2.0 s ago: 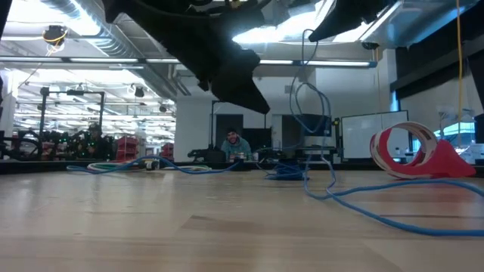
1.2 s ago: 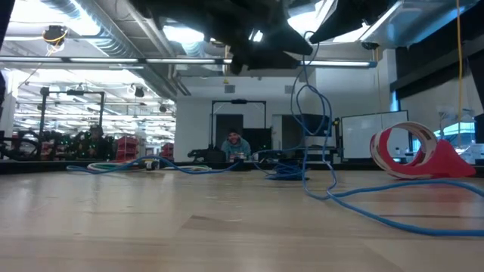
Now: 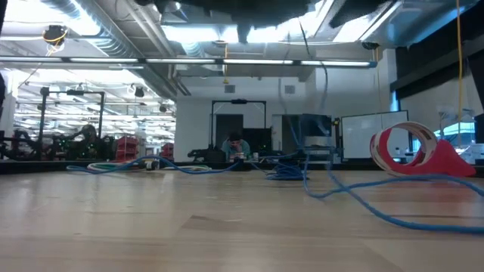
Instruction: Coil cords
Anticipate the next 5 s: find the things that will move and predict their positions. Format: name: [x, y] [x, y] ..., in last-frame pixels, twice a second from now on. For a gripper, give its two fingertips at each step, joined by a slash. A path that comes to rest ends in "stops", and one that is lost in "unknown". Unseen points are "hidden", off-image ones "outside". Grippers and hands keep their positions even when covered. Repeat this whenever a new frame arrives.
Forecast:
long thin blue cord: [329, 162] [304, 145] [287, 131] [286, 125] [293, 122] [301, 118] [298, 116] [304, 127] [308, 132] [305, 130] [312, 120]
robot's left gripper: [306, 11]/[306, 11] outside outside outside outside outside outside [269, 72]/[274, 65] [277, 139]/[283, 137] [269, 168]/[275, 169] [265, 174]/[271, 174]
robot's right gripper: [336, 22]/[331, 26] [357, 59]/[349, 63] [327, 57]/[320, 61] [311, 57]/[311, 57] outside outside outside [311, 0]/[311, 0] [315, 0]/[315, 0] [319, 0]/[319, 0] outside

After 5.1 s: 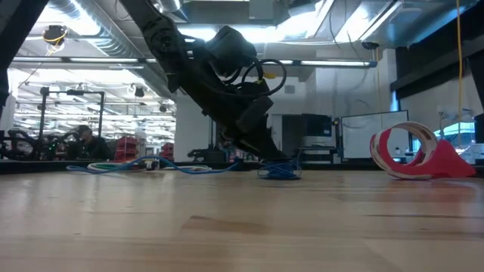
black spool: [281, 168] [280, 168] [261, 169] [248, 170] [247, 171] [247, 171] [247, 171] [247, 171] [245, 170] [244, 154] [245, 135]
long thin blue cord: [315, 118] [328, 134] [322, 153] [305, 165] [299, 168] [299, 168] [299, 168] [299, 168] [298, 168] [296, 166] [293, 162]
robot's left gripper: [264, 174]/[271, 174] [264, 174]/[270, 175] [251, 167]/[256, 167] [247, 149]/[250, 148] [249, 144]/[253, 146] [250, 142]/[252, 152] [235, 121]/[236, 128] [229, 141]/[231, 149] [232, 140]/[234, 147] [231, 140]/[234, 147] [228, 76]/[231, 78]
robot's right gripper: outside outside [343, 30]/[348, 26] [357, 18]/[360, 19] [347, 57]/[350, 57] [327, 68]/[328, 69] [312, 132]/[298, 116] [266, 164]/[254, 141] [265, 165]/[255, 147] [257, 160]/[254, 155] [259, 128]/[259, 127]

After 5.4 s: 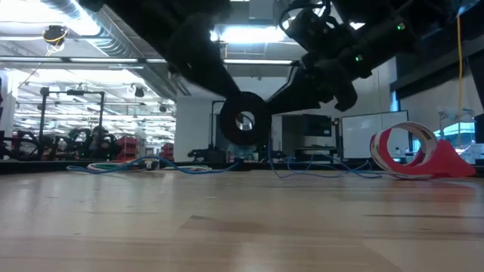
black spool: [245, 119] [245, 120] [246, 118] [253, 105] [259, 91] [267, 81] [274, 71] [276, 57] [278, 42] [275, 47] [273, 48]
long thin blue cord: [291, 159] [291, 159] [291, 158] [291, 151] [290, 145] [293, 140] [296, 135] [296, 131] [295, 126] [302, 127] [297, 127]
robot's left gripper: [237, 96]/[239, 96] [249, 92]/[251, 93] [246, 104]/[246, 104] [246, 106]/[246, 106] [253, 75]/[253, 75] [265, 64]/[265, 64] [269, 58]/[269, 58] [266, 36]/[266, 36] [273, 27]/[273, 27] [270, 33]/[270, 33] [267, 35]/[267, 35]
robot's right gripper: [261, 112]/[261, 112] [261, 112]/[261, 112] [262, 113]/[262, 113] [262, 112]/[261, 112] [315, 87]/[312, 85] [289, 122]/[292, 118] [282, 122]/[283, 121] [291, 135]/[291, 135] [289, 139]/[289, 139] [294, 124]/[293, 126] [330, 73]/[323, 81]

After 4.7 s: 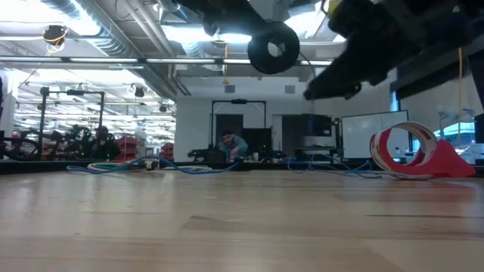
black spool: [274, 48] [272, 48] [271, 48] [271, 50] [273, 47] [281, 30] [287, 9] [288, 12] [296, 21] [298, 46] [290, 66]
long thin blue cord: [308, 127] [290, 127] [290, 128] [290, 128] [290, 126] [293, 121] [297, 116] [294, 118] [292, 123] [289, 123] [299, 123]
robot's left gripper: [270, 32]/[270, 32] [269, 33]/[269, 33] [269, 33]/[269, 33] [269, 32]/[269, 32] [270, 31]/[271, 29] [251, 65]/[255, 62] [280, 98]/[290, 100] [296, 97]/[300, 97] [270, 86]/[270, 86] [248, 66]/[249, 66] [261, 36]/[262, 36]
robot's right gripper: [309, 90]/[305, 98] [311, 33]/[307, 42] [278, 25]/[276, 32] [273, 41]/[271, 45] [271, 44]/[271, 45] [292, 14]/[292, 14] outside outside [302, 10]/[302, 10] [305, 29]/[305, 29] [290, 58]/[290, 58]

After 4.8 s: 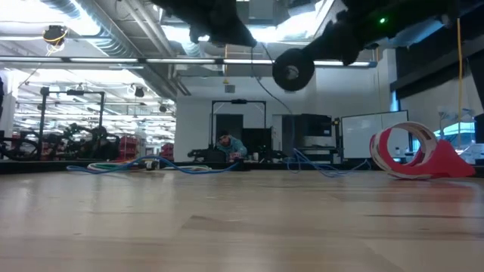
black spool: [293, 70] [284, 59] [277, 44] [272, 23] [272, 21] [272, 19] [272, 18] [272, 18] [274, 26] [279, 52] [286, 88]
long thin blue cord: [296, 125] [304, 121] [307, 117] [303, 112] [304, 111] [305, 110] [302, 110] [299, 110] [281, 113] [272, 121] [286, 130]
robot's left gripper: [255, 42]/[255, 42] [278, 27]/[278, 27] [294, 43]/[294, 42] [290, 68]/[292, 67] [282, 82]/[288, 81] [288, 78]/[293, 77] [296, 72]/[301, 70] [292, 88]/[292, 88] [267, 90]/[267, 90] [245, 73]/[245, 73] [248, 73]/[248, 73]
robot's right gripper: [296, 57]/[296, 57] [287, 55]/[287, 55] [281, 35]/[281, 36] [281, 16]/[281, 16] [283, 18]/[283, 18] [282, 10]/[282, 10] [282, 8]/[282, 8] [282, 8]/[282, 8] [282, 14]/[282, 14] [283, 39]/[283, 39] [289, 78]/[289, 78]

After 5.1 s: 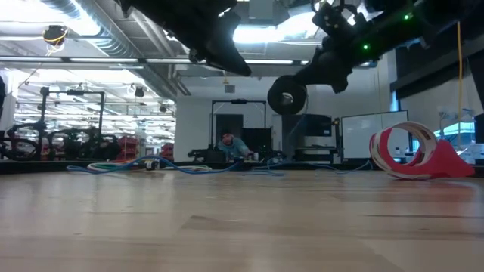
black spool: [287, 95] [279, 77] [278, 72] [277, 65] [275, 56] [275, 54] [275, 54] [275, 54] [271, 46] [271, 36] [278, 32]
long thin blue cord: [290, 131] [283, 123] [284, 121] [284, 117] [286, 114] [287, 113] [287, 113] [287, 113] [288, 109] [283, 104] [275, 102]
robot's left gripper: [249, 73]/[249, 73] [261, 116]/[265, 120] [284, 122]/[291, 126] [281, 125]/[282, 125] [285, 119]/[286, 119] [276, 112]/[280, 115] [292, 115]/[298, 117] [295, 121]/[298, 123] [297, 122]/[297, 122] [290, 127]/[290, 127] [272, 115]/[272, 115]
robot's right gripper: [288, 82]/[288, 82] [281, 68]/[281, 68] [283, 61]/[283, 61] [282, 58]/[282, 58] [279, 41]/[279, 41] [279, 43]/[280, 43] [279, 41]/[279, 41] [279, 42]/[279, 42] [278, 39]/[278, 39] [276, 23]/[276, 23] [285, 27]/[285, 27]

